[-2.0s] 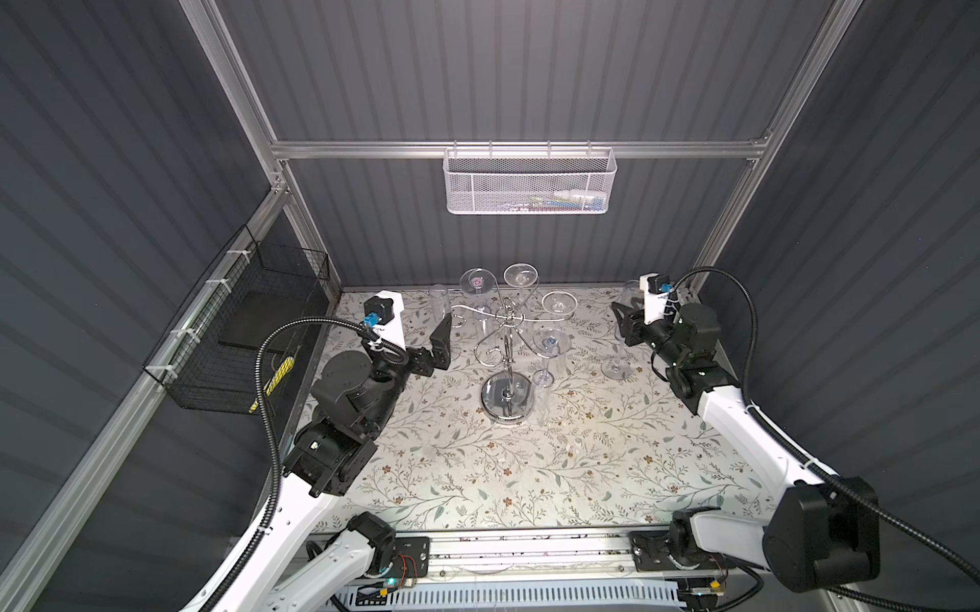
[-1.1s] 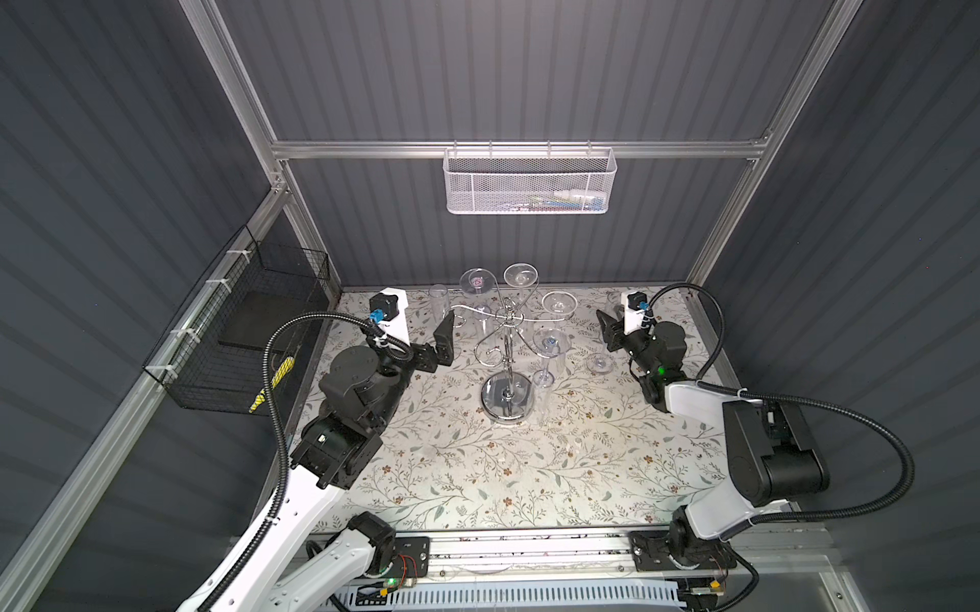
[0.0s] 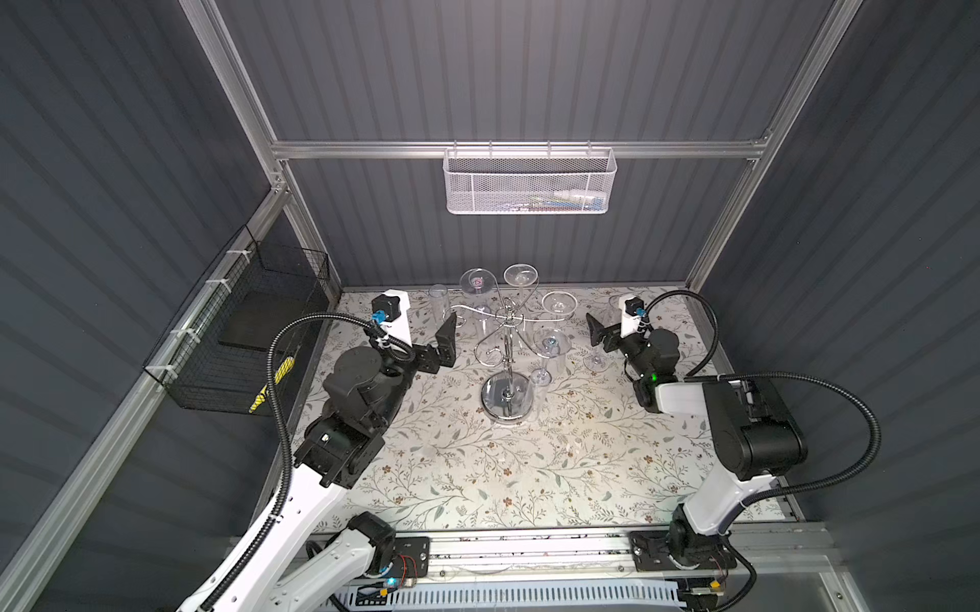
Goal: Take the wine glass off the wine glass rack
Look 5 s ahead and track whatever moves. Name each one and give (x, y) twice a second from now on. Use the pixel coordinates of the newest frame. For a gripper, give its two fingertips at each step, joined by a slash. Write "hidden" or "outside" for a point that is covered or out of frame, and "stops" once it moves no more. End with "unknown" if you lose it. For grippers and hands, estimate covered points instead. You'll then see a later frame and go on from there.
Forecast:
robot's right gripper: (588, 314)/(620, 301) (607, 294)/(644, 280) (652, 288)/(690, 281) (601, 337)/(616, 341) (576, 341)/(582, 351) (564, 335)/(565, 345) stops

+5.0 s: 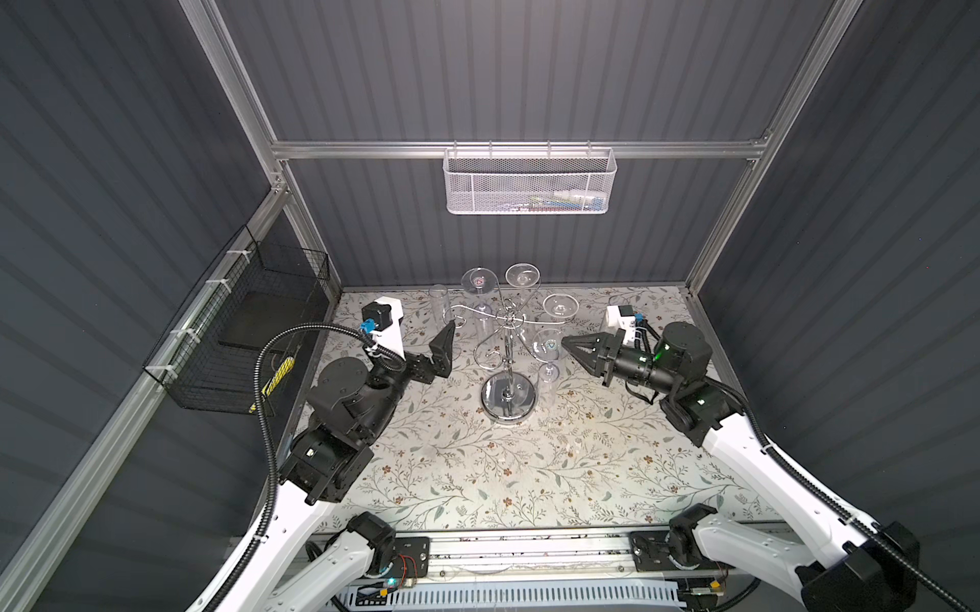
clear champagne flute: (548, 378) (548, 375) (545, 374) (537, 370) (531, 366) (548, 361) (586, 360) (626, 315) (644, 264) (601, 259) (559, 261)
robot's left gripper: (405, 313)/(453, 323) (403, 313)/(452, 324) (400, 314)/(449, 325) (395, 316)/(445, 327) (392, 319)/(441, 330) (392, 320)/(442, 332) (404, 316)/(452, 328) (435, 289)/(476, 301) (489, 280)/(515, 286) (519, 285)/(534, 293) (533, 298)/(541, 306)
robot's right gripper: (562, 341)/(562, 342) (564, 338)/(564, 339) (562, 337)/(562, 338) (554, 329)/(554, 330) (546, 320)/(546, 321) (567, 313)/(567, 314) (603, 325)/(603, 326) (657, 298)/(657, 299) (644, 300)/(645, 299) (603, 324)/(604, 322) (570, 350)/(571, 348)

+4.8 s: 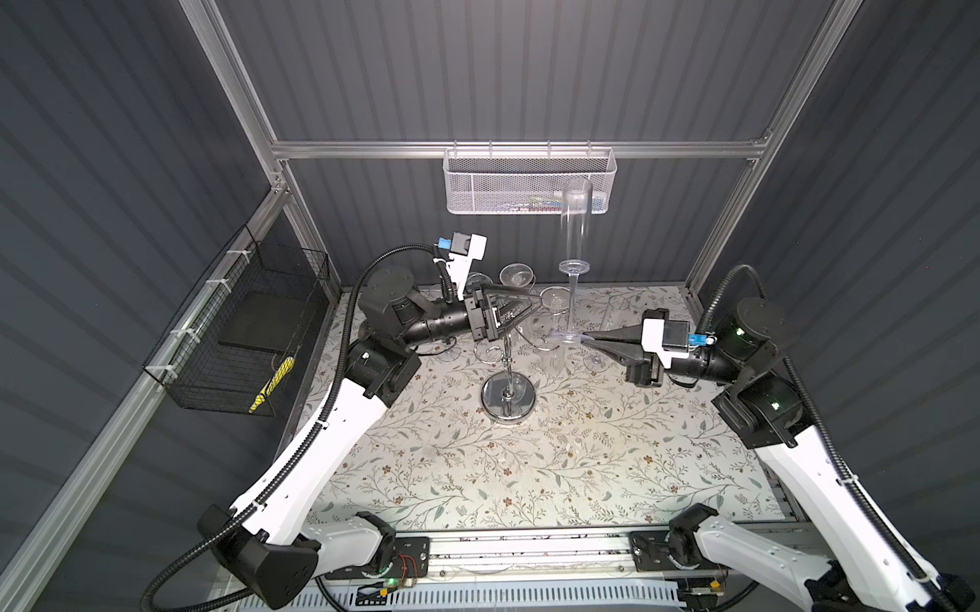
clear champagne flute: (574, 257) (541, 266) (530, 266) (530, 265) (525, 258) (528, 261) (533, 266) (536, 268) (552, 273) (607, 294) (642, 333)
robot's left gripper: (529, 293)/(540, 302) (539, 307)/(544, 313) (548, 315)/(549, 316) (547, 313)/(548, 314) (531, 298)/(533, 301) (524, 302)/(526, 305) (525, 303)/(526, 307) (527, 306)/(529, 310) (514, 285)/(537, 323) (458, 291)/(498, 334) (429, 302)/(476, 334)
robot's right gripper: (582, 342)/(582, 339) (556, 358)/(556, 356) (545, 359)/(545, 357) (544, 381)/(552, 320) (575, 274)/(610, 219) (534, 253)/(559, 217) (528, 249)/(545, 223) (527, 241)/(537, 226) (526, 246)/(537, 230) (602, 262)/(621, 242) (635, 314)/(658, 301)

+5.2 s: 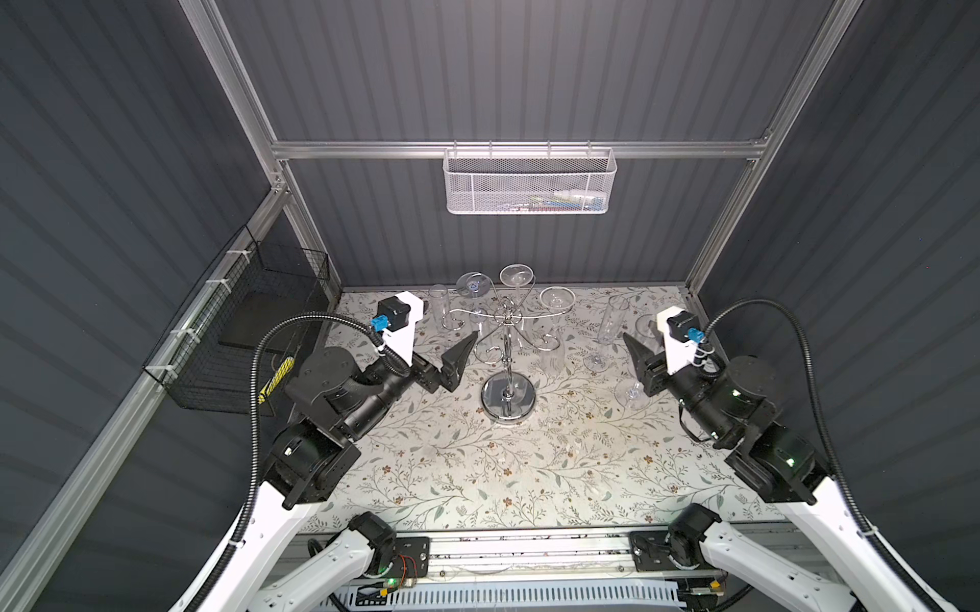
clear champagne flute: (645, 350) (626, 363) (616, 361) (606, 360) stops
robot's left gripper: (429, 305)/(476, 334) (424, 303)/(472, 329) (425, 302)/(472, 328) (426, 302)/(474, 326) (429, 302)/(476, 325) (431, 302)/(478, 325) (431, 302)/(478, 324) (432, 302)/(479, 324) (431, 301)/(478, 323) (417, 261)/(469, 277) (415, 262)/(444, 256)
robot's right gripper: (624, 332)/(646, 321) (601, 344)/(620, 335) (592, 344)/(610, 337) (594, 342)/(612, 337) (595, 340)/(612, 336) (596, 341)/(613, 337) (594, 344)/(616, 339) (587, 346)/(624, 338) (600, 343)/(640, 333) (624, 331)/(668, 320) (623, 337)/(665, 327)

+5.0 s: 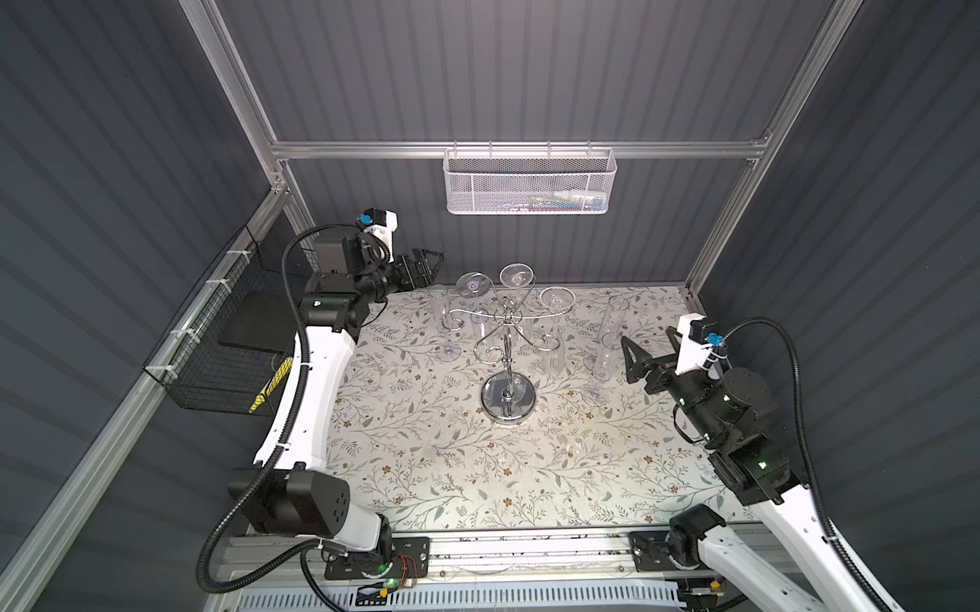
clear champagne flute: (478, 314) (478, 314) (478, 314) (478, 314) (470, 307) (469, 297) (479, 292) (485, 298) (481, 298) (468, 292) (454, 271)
robot's left gripper: (415, 262)/(444, 256) (450, 278)/(462, 270) (456, 286)/(464, 279) (462, 287)/(465, 284) (467, 281)/(468, 280) (466, 270)/(467, 269) (476, 265)/(476, 264) (481, 271)/(481, 270) (475, 274)/(476, 273) (465, 271)/(466, 270) (453, 266)/(454, 266)
robot's right gripper: (623, 337)/(665, 327) (617, 343)/(656, 331) (610, 345)/(648, 332) (609, 345)/(647, 332) (608, 346)/(646, 333) (609, 346)/(647, 333) (610, 346)/(647, 333) (610, 346)/(648, 333) (611, 344)/(649, 330) (615, 339)/(654, 326) (604, 297)/(631, 290)

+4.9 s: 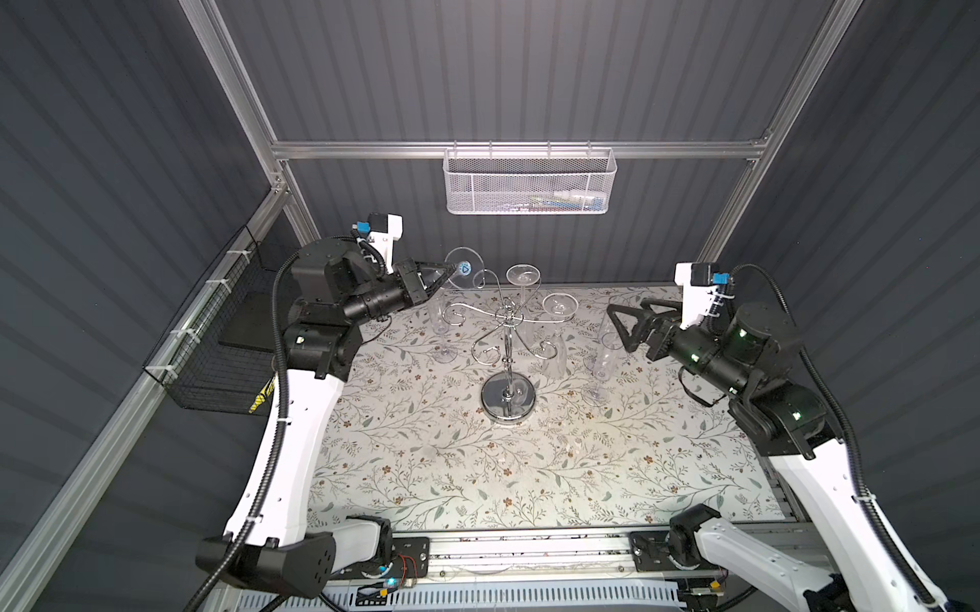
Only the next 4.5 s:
clear champagne flute: (452, 277) (464, 248) (515, 252) (530, 252) (536, 254) (545, 269) (546, 280) (517, 299) (466, 327) (414, 355)
robot's left gripper: (453, 268)/(454, 268) (477, 285)/(478, 288) (523, 318)/(524, 322) (539, 327)/(539, 330) (526, 306)/(540, 347) (511, 258)/(543, 294) (522, 239)/(542, 259) (532, 239)/(540, 251) (525, 249)/(534, 259) (404, 299)/(428, 311)
robot's right gripper: (608, 308)/(639, 300) (579, 266)/(587, 270) (546, 280)/(548, 287) (534, 292)/(535, 294) (534, 300)/(534, 300) (561, 310)/(561, 309) (546, 327)/(547, 325) (534, 336)/(534, 334) (531, 350)/(551, 311) (622, 329)/(664, 289)

